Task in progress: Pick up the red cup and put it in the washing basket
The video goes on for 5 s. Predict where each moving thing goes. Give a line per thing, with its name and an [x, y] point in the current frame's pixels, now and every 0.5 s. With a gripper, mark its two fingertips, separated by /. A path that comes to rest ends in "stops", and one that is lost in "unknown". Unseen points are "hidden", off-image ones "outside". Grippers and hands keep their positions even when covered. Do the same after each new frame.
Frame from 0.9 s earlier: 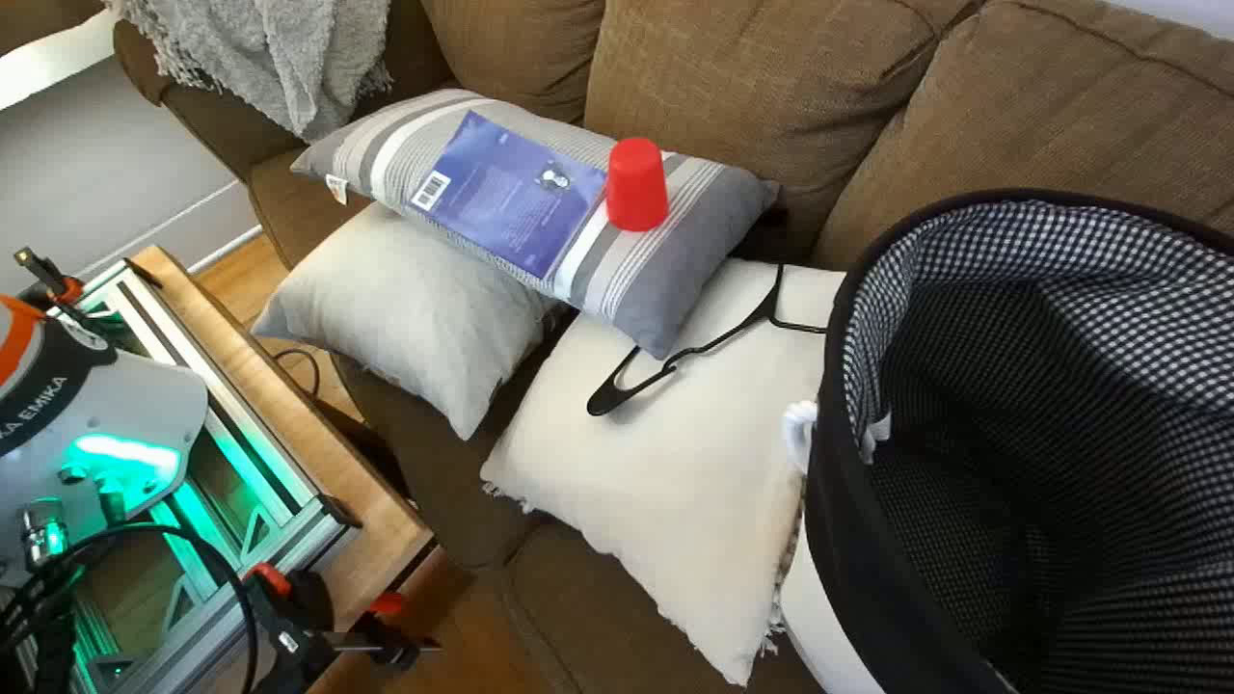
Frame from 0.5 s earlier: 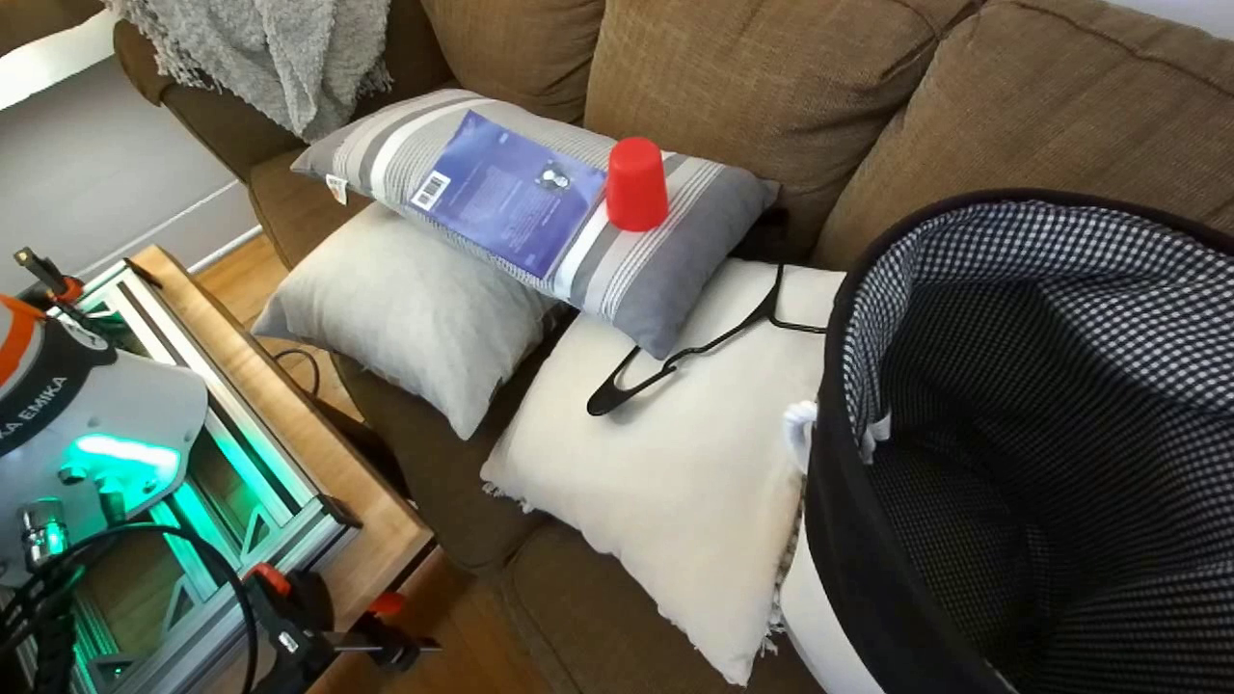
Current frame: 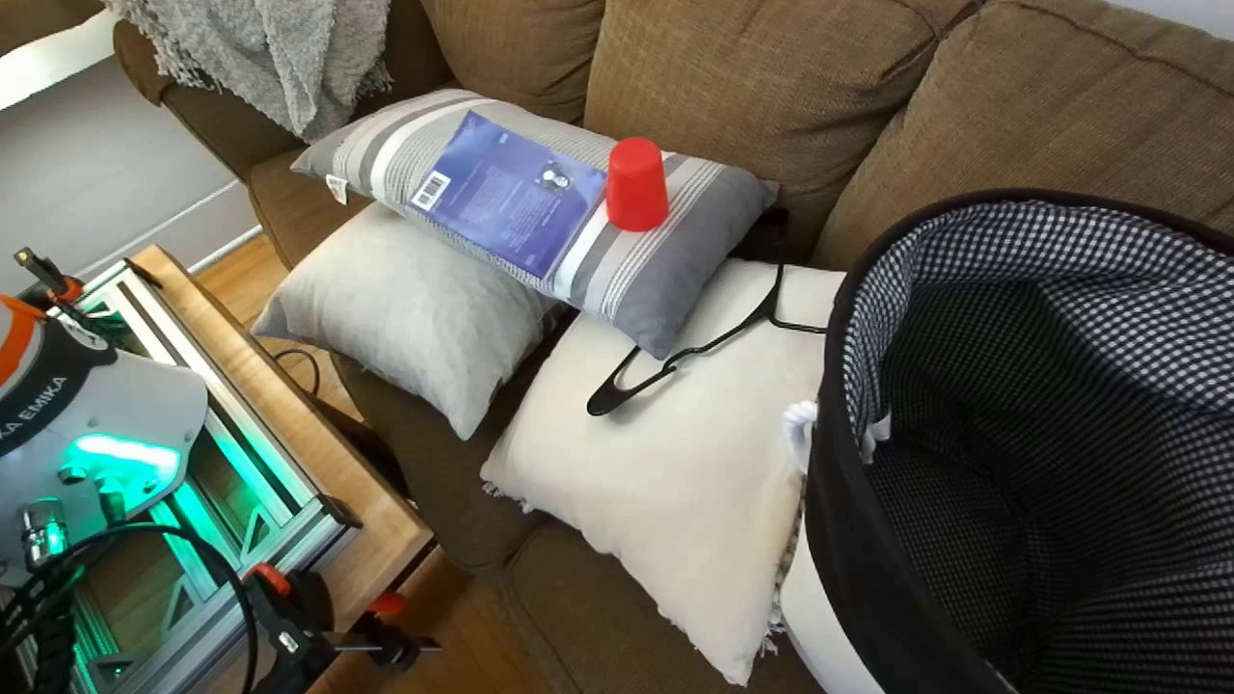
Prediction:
red plastic cup: [636, 185] [636, 185] [636, 185] [636, 185] [636, 185] [636, 185] [639, 181] [660, 150] [724, 88] [816, 4] [1032, 0]
gripper: outside outside [586, 7]/outside [627, 6]/outside [645, 129]/[593, 94] [672, 178]/[627, 139] [664, 206]/[623, 167] [652, 198]/[615, 169] [751, 108]/[702, 74] [856, 11]/outside outside

